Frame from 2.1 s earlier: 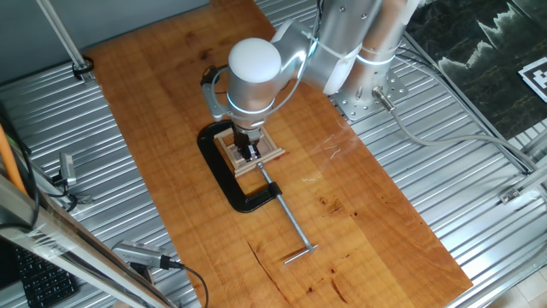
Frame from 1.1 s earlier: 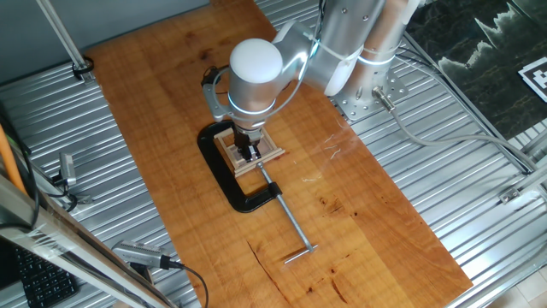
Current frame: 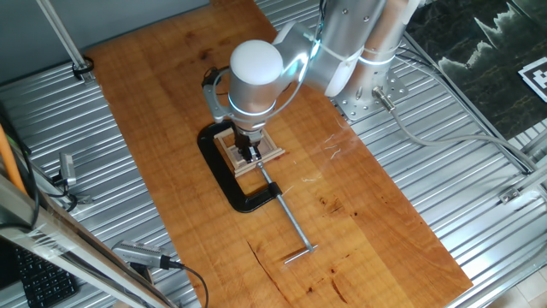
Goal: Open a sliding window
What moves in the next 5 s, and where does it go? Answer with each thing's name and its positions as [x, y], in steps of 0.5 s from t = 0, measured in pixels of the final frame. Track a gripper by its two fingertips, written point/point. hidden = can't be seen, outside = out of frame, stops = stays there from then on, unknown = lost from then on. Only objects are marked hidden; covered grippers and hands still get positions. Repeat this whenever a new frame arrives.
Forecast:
gripper: [245, 156]/[245, 156] [245, 157]/[245, 157] [246, 157]/[246, 157] [246, 158]/[246, 158] [247, 158]/[247, 158] [247, 159]/[247, 159] [247, 159]/[247, 159] [247, 159]/[247, 159] [246, 158]/[246, 158] [244, 153]/[244, 153] [232, 140]/[232, 140]

